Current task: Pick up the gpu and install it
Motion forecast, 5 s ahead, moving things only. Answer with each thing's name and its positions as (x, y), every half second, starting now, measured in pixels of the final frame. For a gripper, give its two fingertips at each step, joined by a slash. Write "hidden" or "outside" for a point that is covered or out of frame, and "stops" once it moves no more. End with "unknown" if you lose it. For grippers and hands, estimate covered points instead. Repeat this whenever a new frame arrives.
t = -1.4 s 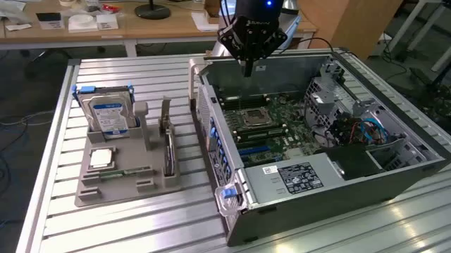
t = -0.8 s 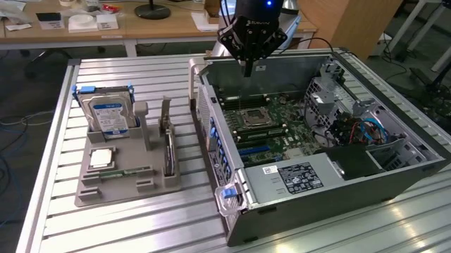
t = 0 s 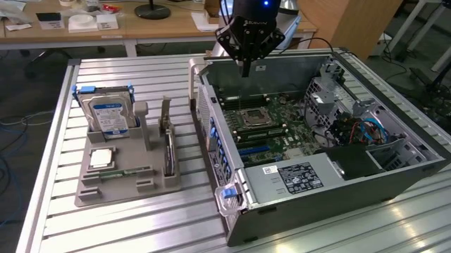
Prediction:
gripper: (243, 75)/(243, 75) (241, 75)/(241, 75) (238, 75)/(238, 75) (236, 75)/(236, 75) (234, 75)/(234, 75) (232, 76)/(232, 76) (230, 76)/(230, 76) (228, 76)/(228, 76) (225, 76)/(225, 76) (222, 76)/(221, 77) (218, 77)/(218, 77)

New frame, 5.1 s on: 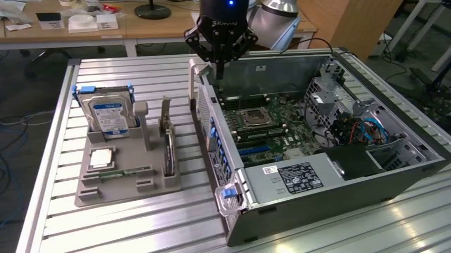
gripper: (218, 77)/(218, 77) (216, 77)/(215, 77) (213, 77)/(213, 77) (212, 77)/(211, 77) (210, 78)/(209, 78) (208, 78)/(207, 78) (206, 78)/(206, 78) (206, 78)/(206, 78) (206, 78)/(205, 78) (204, 78)/(203, 78) (201, 78)/(201, 78)

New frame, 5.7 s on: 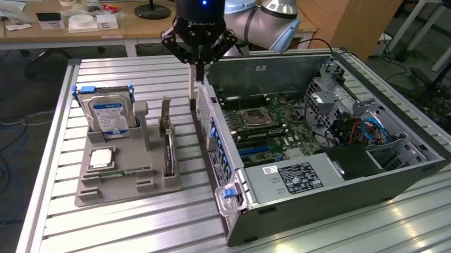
gripper: (199, 79)/(199, 79) (196, 79)/(196, 79) (192, 79)/(192, 79) (187, 80)/(187, 80) (183, 80)/(182, 80) (176, 81)/(176, 81) (171, 82)/(170, 82) (164, 82)/(164, 82) (161, 83)/(161, 83) (161, 83)/(161, 83) (162, 88)/(161, 88)

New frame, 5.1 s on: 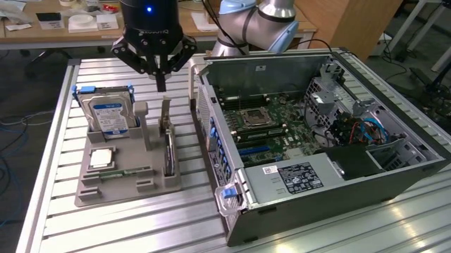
gripper: (162, 89)/(161, 89) (162, 95)/(161, 95) (162, 97)/(161, 97) (161, 99)/(161, 99) (160, 99)/(160, 99) (160, 99)/(160, 99) (160, 99)/(160, 99) (166, 99)/(154, 100) (171, 98)/(149, 99) stops

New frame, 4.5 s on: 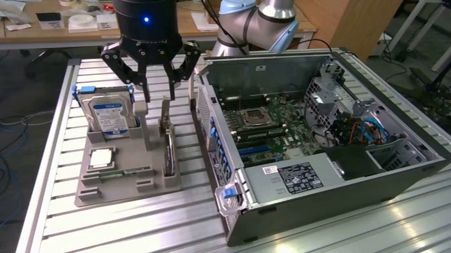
gripper: (171, 98)/(149, 99) (171, 98)/(149, 100) (171, 100)/(149, 102) (172, 103)/(150, 104) (172, 105)/(150, 107) (172, 107)/(150, 109) (172, 109)/(151, 110) (172, 109)/(151, 111) (172, 109)/(151, 111) (172, 111)/(151, 113) (172, 113)/(152, 115)

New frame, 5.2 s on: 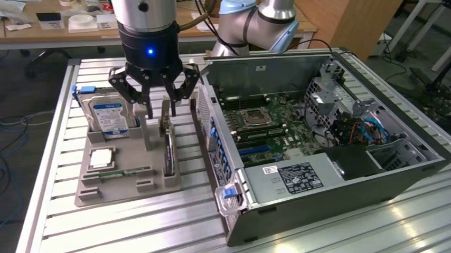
gripper: (173, 114)/(152, 116) (173, 116)/(152, 118) (173, 118)/(152, 120) (173, 119)/(153, 121) (173, 121)/(153, 123) (173, 122)/(153, 124) (173, 123)/(153, 125) stops

